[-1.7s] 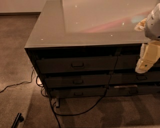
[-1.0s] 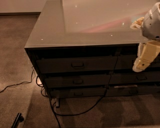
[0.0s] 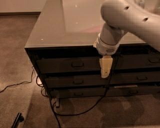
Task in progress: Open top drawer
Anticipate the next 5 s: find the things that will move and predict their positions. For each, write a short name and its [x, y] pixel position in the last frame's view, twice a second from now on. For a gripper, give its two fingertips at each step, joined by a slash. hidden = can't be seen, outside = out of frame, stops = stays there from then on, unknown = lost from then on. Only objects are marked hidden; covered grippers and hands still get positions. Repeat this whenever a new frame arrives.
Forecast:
robot gripper: [94, 46]/[104, 77] [94, 48]/[104, 79] [94, 50]/[102, 80] [93, 51]/[98, 81] [94, 52]/[99, 83] [96, 56]/[102, 87] [91, 58]/[98, 88] [85, 58]/[92, 86] [81, 57]/[88, 84] [82, 57]/[89, 83] [86, 57]/[92, 82]

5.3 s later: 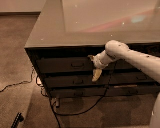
gray drawer with metal handle: [77, 65] [77, 65] [77, 66] [77, 66] [77, 67] [77, 67] [77, 67] [77, 68] stops
green snack bag: hidden hidden [76, 48] [76, 49] [76, 49] [76, 50] [76, 50] [76, 51] [76, 52] stops
robot gripper: [88, 56]/[94, 81] [87, 57]/[91, 80] [83, 58]/[86, 75] [83, 59]/[85, 73] [83, 59]/[86, 75] [83, 60]/[88, 80] [82, 60]/[90, 85] [82, 61]/[87, 80] [82, 62]/[84, 75] [83, 62]/[85, 76] [83, 62]/[89, 83]

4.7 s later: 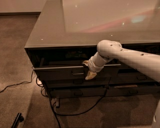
gray drawer with metal handle: [77, 69] [77, 69] [77, 69] [77, 70] [77, 70] [77, 71] [77, 71] stops
green snack bag: [76, 52] [76, 52] [76, 53] [76, 53] [76, 54] [77, 55] [77, 56] [77, 57] stops
robot gripper: [83, 63]/[86, 79] [83, 62]/[90, 85] [83, 63]/[92, 88] [84, 64]/[92, 89] [85, 65]/[91, 87] [86, 67]/[91, 84] [87, 68]/[90, 80] [88, 69]/[91, 82] [88, 69]/[91, 81] [88, 69]/[91, 83] [88, 69]/[92, 87]

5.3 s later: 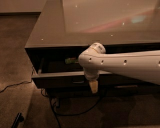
gray drawer with metal handle: [77, 73] [77, 73] [77, 73] [77, 73] [77, 73] [77, 73] [77, 75] [77, 76] stops
green snack bag: [77, 58] [77, 58] [77, 58] [77, 58] [77, 58] [77, 58] [78, 60] [78, 62] stops
robot gripper: [88, 69]/[95, 93] [91, 70]/[98, 96] [92, 70]/[98, 96] [92, 70]/[97, 96] [92, 70]/[97, 95] [92, 71]/[96, 93] [92, 73]/[94, 88] [92, 76]/[94, 89] [92, 77]/[95, 90] [92, 77]/[95, 91] [92, 77]/[95, 91]

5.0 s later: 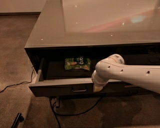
gray drawer with metal handle: [78, 77] [78, 78] [78, 80] stops
green snack bag: [78, 63] [78, 64] [78, 66] stops
robot gripper: [92, 77]/[95, 91] [92, 78]/[98, 106] [94, 80]/[99, 111] [94, 81]/[99, 108] [94, 83]/[97, 101] [95, 84]/[98, 95] [96, 83]/[98, 91] [95, 81]/[97, 88] [94, 79]/[96, 84] [92, 76]/[93, 81] [89, 74]/[90, 80]

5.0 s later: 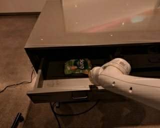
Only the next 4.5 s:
gray drawer with metal handle: [78, 80] [78, 80] [78, 80] [78, 81] [78, 82] [78, 84] [78, 85] [78, 86] stops
green snack bag: [78, 67] [78, 67] [78, 67] [78, 67] [78, 69] [78, 71] [78, 72] [78, 73] stops
robot gripper: [89, 74]/[90, 80] [89, 74]/[90, 79] [92, 76]/[93, 80] [94, 79]/[95, 82] [95, 82]/[96, 85] [96, 85]/[97, 88] [97, 88]/[98, 91] [97, 89]/[98, 92] [97, 89]/[98, 93] [97, 90]/[98, 94]

